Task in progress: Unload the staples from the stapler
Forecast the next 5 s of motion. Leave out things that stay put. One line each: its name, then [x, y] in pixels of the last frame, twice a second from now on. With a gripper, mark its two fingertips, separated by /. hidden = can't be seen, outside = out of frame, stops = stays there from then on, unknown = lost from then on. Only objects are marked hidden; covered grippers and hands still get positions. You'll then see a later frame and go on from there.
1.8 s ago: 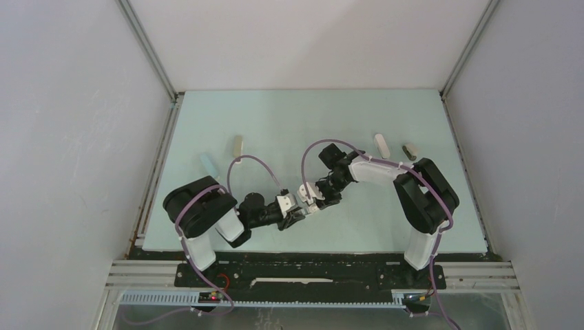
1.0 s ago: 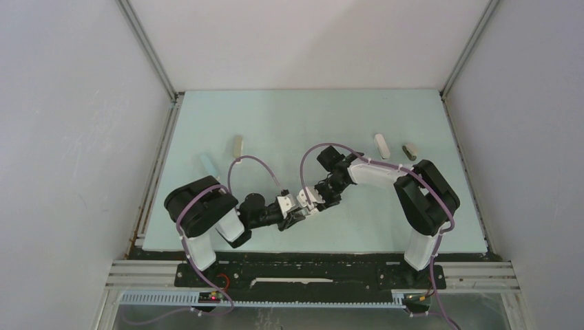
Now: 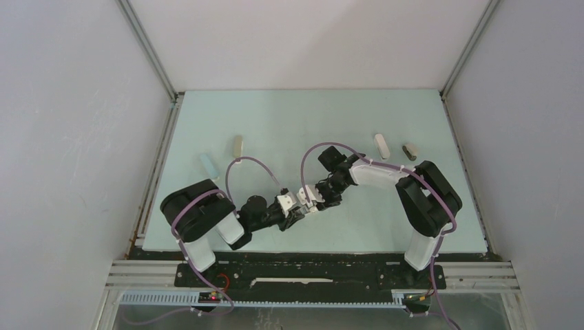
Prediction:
robot's left gripper: [302, 208]/[305, 214] [302, 208]/[305, 214] [304, 209]/[307, 214] [304, 206]/[309, 216] [303, 201]/[311, 215] [293, 199]/[303, 213] [273, 189]/[284, 194] [264, 202]/[272, 200] [277, 214]/[280, 213] [289, 218]/[295, 217] [293, 218]/[298, 216]
robot's right gripper: [320, 210]/[316, 204] [320, 210]/[316, 204] [320, 210]/[317, 204] [321, 212]/[315, 201] [322, 213]/[315, 195] [327, 206]/[322, 188] [332, 195]/[333, 188] [333, 194]/[333, 194] [332, 194]/[332, 194] [332, 200]/[332, 200] [331, 201]/[331, 201]

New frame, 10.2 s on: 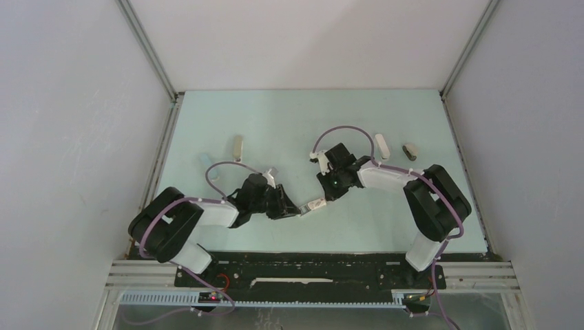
robot's left gripper: [296, 212]/[300, 211] [288, 202]/[297, 201] [268, 172]/[287, 180] [290, 194]/[304, 214] [294, 205]/[304, 224] [299, 205]/[307, 222] [300, 206]/[308, 221] [300, 206]/[307, 220] [301, 207]/[307, 217] stops
robot's right gripper: [328, 198]/[330, 197] [334, 186]/[339, 183] [332, 182]/[330, 158] [333, 207]/[321, 186] [325, 212]/[317, 192] [325, 211]/[318, 193] [321, 210]/[314, 193] [322, 209]/[315, 195] [323, 211]/[315, 197] stops

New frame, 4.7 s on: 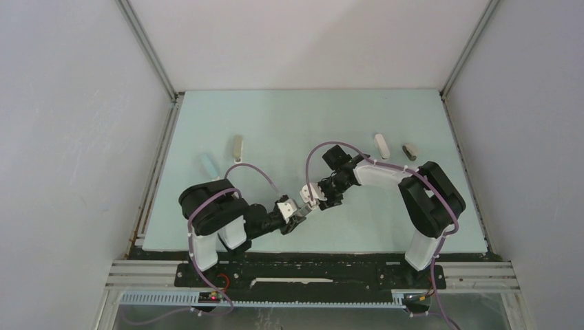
robot's left gripper: [302, 208]/[306, 216] [302, 207]/[306, 214] [303, 207]/[307, 214] [303, 208]/[306, 214] [303, 208]/[306, 214] [303, 208]/[306, 213] [303, 207]/[306, 213] [302, 207]/[306, 212] [297, 203]/[305, 213] [286, 195]/[296, 206] [267, 182]/[285, 192]
robot's right gripper: [322, 209]/[316, 199] [321, 208]/[316, 201] [320, 208]/[316, 201] [319, 208]/[315, 202] [319, 208]/[314, 202] [318, 209]/[313, 203] [318, 209]/[313, 203] [317, 209]/[313, 202] [318, 211]/[311, 196] [326, 207]/[319, 189] [336, 212]/[331, 194]

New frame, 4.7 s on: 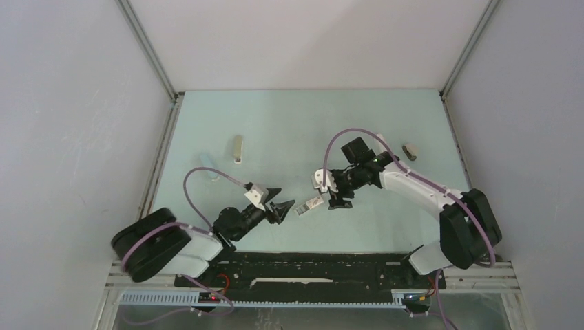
robot's left gripper: [282, 188]/[294, 199] [258, 185]/[279, 193] [260, 200]/[279, 202] [262, 209]/[279, 207] [266, 218]/[277, 217] [278, 219]/[282, 218] [290, 218]/[290, 218] [295, 217]/[296, 217] stops
robot's right gripper: [329, 208]/[323, 189] [337, 211]/[334, 194] [333, 204]/[336, 191] [331, 197]/[337, 187] [332, 193]/[338, 188] [333, 196]/[334, 194] [325, 195]/[325, 195] [324, 200]/[324, 200] [323, 202]/[323, 202] [325, 196]/[325, 196] [318, 196]/[318, 196]

